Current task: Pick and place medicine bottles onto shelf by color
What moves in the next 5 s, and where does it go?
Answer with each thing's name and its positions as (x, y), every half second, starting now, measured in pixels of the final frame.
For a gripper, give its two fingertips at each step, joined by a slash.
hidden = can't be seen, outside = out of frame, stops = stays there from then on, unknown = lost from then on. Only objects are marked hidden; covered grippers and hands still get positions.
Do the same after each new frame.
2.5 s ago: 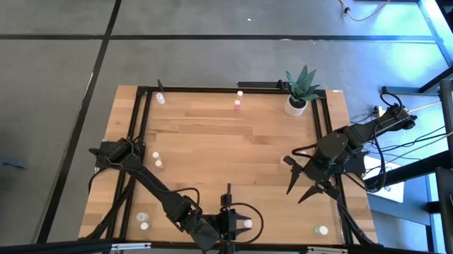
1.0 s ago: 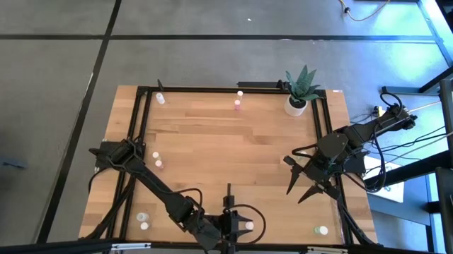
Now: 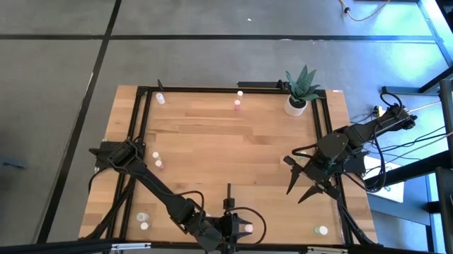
robot's left gripper: (251, 226)/(251, 232) (251, 225)/(251, 232) (251, 225)/(251, 234) (252, 225)/(252, 235) (252, 220)/(252, 236) (249, 212)/(250, 229) (237, 197)/(239, 213) (226, 194)/(228, 209) (232, 176)/(237, 189) (235, 165)/(241, 178) (236, 158)/(243, 170)
robot's right gripper: (298, 203)/(287, 194) (298, 203)/(287, 194) (298, 203)/(287, 194) (298, 203)/(287, 194) (298, 203)/(287, 194) (298, 203)/(287, 194) (298, 203)/(287, 194) (298, 203)/(287, 194) (295, 200)/(284, 191) (301, 152)/(300, 141) (309, 147)/(312, 139)

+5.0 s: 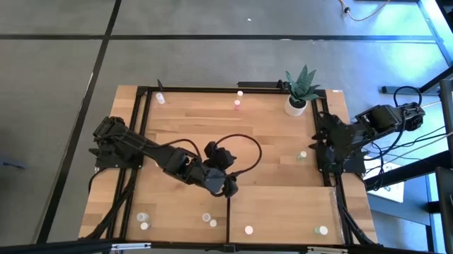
robot's left gripper: (236, 158)/(243, 170) (230, 152)/(237, 163) (210, 176)/(216, 187) (202, 197)/(209, 208) (197, 200)/(200, 213) (205, 208)/(206, 221) (203, 208)/(203, 221) (205, 211)/(204, 224) (206, 211)/(205, 224) (208, 210)/(208, 223) (208, 210)/(209, 222)
robot's right gripper: (309, 147)/(312, 139) (303, 146)/(307, 139) (296, 147)/(299, 139) (292, 148)/(295, 140) stops

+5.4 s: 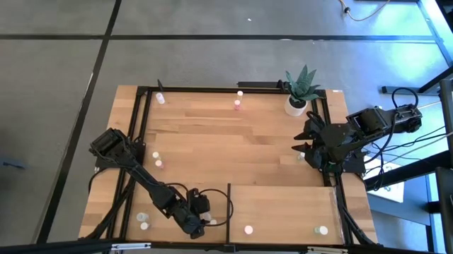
white medicine bottle: (207, 217) (207, 216) (207, 216) (206, 215) (204, 212) (200, 196) (201, 170) (212, 150) (227, 144) (227, 149) (227, 148)
robot's left gripper: (208, 210)/(210, 222) (208, 210)/(210, 222) (207, 211)/(208, 219) (207, 212)/(208, 218) (207, 212)/(208, 218) (202, 196)/(204, 202) (203, 167)/(206, 173) (214, 147)/(217, 152) (230, 141)/(232, 146) (229, 147)/(231, 152) (229, 147)/(231, 152)

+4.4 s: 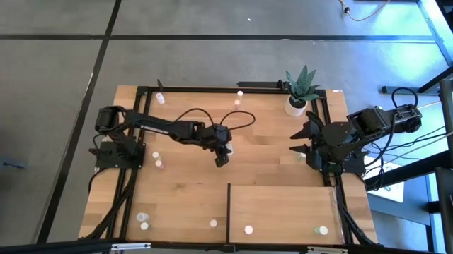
robot's left gripper: (230, 146)/(231, 151) (229, 146)/(231, 151) (228, 147)/(230, 151) (228, 147)/(230, 151) (227, 147)/(229, 152) (227, 148)/(229, 153) (226, 147)/(229, 154) (225, 145)/(229, 154) (225, 139)/(229, 148) (222, 143)/(225, 153) (221, 147)/(225, 156)
robot's right gripper: (290, 148)/(291, 138) (288, 149)/(289, 139) (287, 150)/(288, 140) (286, 147)/(287, 137) (286, 147)/(287, 137) (286, 148)/(287, 137) (286, 148)/(287, 137) (286, 148)/(287, 137) (286, 148)/(287, 137) (285, 148)/(286, 137) (281, 148)/(281, 138)

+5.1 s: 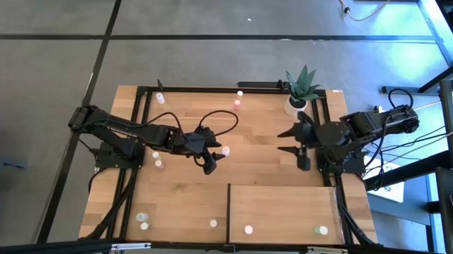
robot's right gripper: (277, 147)/(277, 136) (260, 142)/(259, 132) (248, 143)/(246, 132) (245, 146)/(244, 135) (244, 145)/(243, 136) (238, 151)/(236, 137) (229, 155)/(227, 143) (227, 154)/(226, 142) (227, 156)/(225, 145) stops

